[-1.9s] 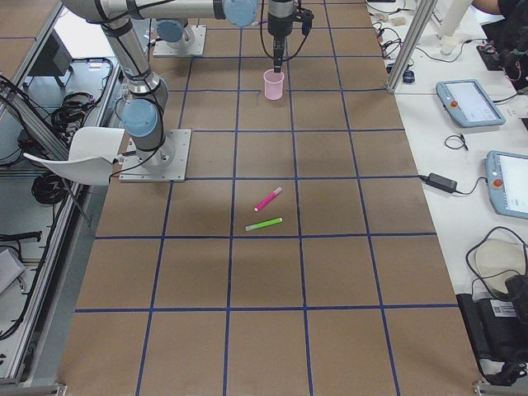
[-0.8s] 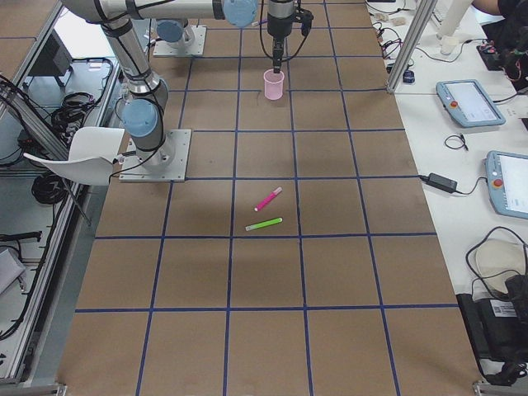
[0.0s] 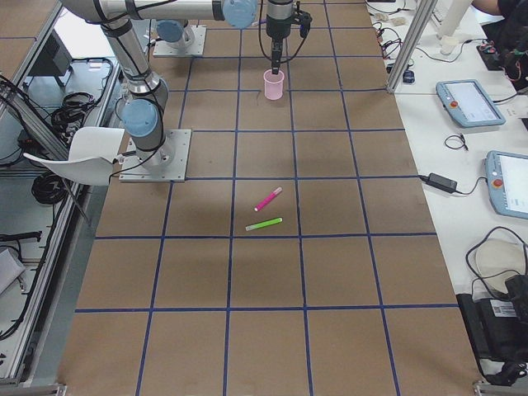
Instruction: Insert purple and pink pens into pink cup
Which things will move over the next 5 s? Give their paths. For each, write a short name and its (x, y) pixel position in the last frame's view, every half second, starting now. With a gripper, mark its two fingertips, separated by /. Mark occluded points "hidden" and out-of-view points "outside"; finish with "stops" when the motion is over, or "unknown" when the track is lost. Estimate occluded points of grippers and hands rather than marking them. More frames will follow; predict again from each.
pink pen: (268, 199) (268, 199) (268, 199) (268, 199) (268, 199) (268, 199) (268, 199) (268, 199) (267, 199) (266, 199) (275, 177)
robot's right gripper: (276, 57)/(275, 74) (279, 67)/(281, 84) (277, 92)/(283, 111) (274, 124)/(286, 143) (266, 164)/(282, 181) (262, 186)/(280, 201) (258, 192)/(276, 205) (254, 197)/(272, 210) (255, 200)/(267, 210) (257, 204)/(261, 207) (259, 200)/(262, 203)

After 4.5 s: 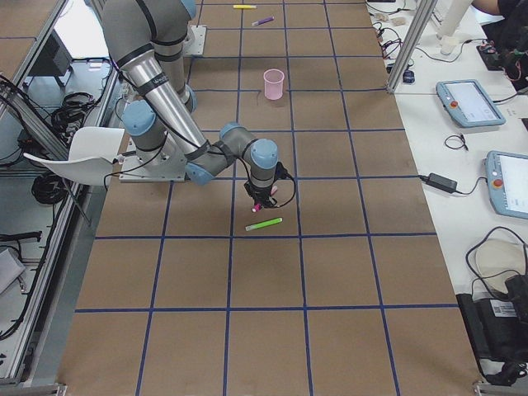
pink pen: (266, 199) (276, 175) (286, 151) (293, 127) (288, 105) (283, 83) (276, 75) (271, 73) (267, 73) (267, 76) (269, 79)
robot's right gripper: (257, 204)/(261, 207) (259, 199)/(262, 202) (277, 171)/(281, 174) (285, 125)/(287, 128) (278, 97)/(281, 99) (275, 85)/(278, 86) (271, 77)/(275, 78) (266, 77)/(270, 77) (263, 78)/(266, 78) (261, 79)/(265, 79) (257, 77)/(270, 77)

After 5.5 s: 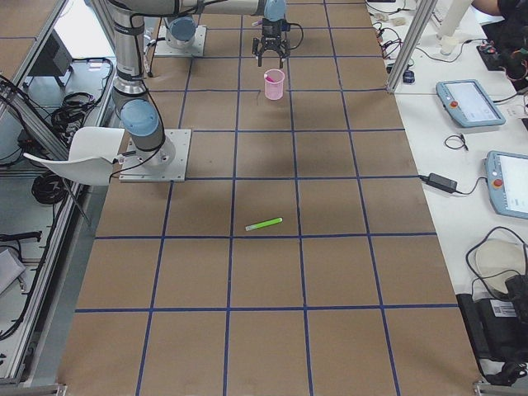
robot's left gripper: outside outside outside/(277, 2) (270, 3)/(276, 11) (268, 6)/(275, 13) (264, 9)/(272, 16) (263, 11)/(271, 18) (263, 15)/(271, 22) (265, 19)/(268, 22) (267, 20)/(269, 21) (277, 13)/(278, 14)
robot's right gripper: (260, 67)/(280, 69) (272, 66)/(289, 74) (280, 69)/(291, 83) (279, 64)/(281, 81) (273, 57)/(274, 73) stops

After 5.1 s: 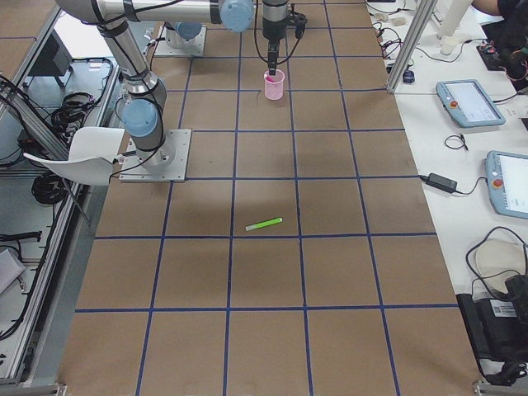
purple pen: hidden hidden hidden hidden hidden hidden (283, 48) (284, 50) (285, 52) (283, 61) (280, 70)
robot's left gripper: (278, 12)/(280, 14) (285, 13)/(287, 15) (292, 17)/(294, 19) (292, 25)/(293, 27) (289, 38)/(290, 40) (287, 44)/(288, 46) (288, 44)/(289, 46) (288, 45)/(290, 48) (290, 47)/(291, 49) (286, 49)/(288, 51) (284, 54)/(286, 57)

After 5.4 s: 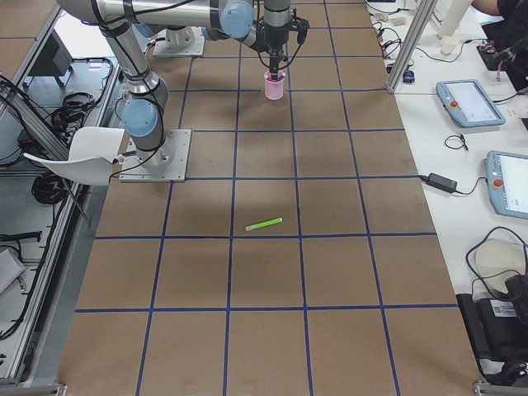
robot's left gripper: (284, 55)/(286, 58) (281, 45)/(288, 56) (286, 36)/(292, 46) (291, 9)/(297, 21) outside/(293, 2) outside/(289, 2) outside/(293, 2) outside stops

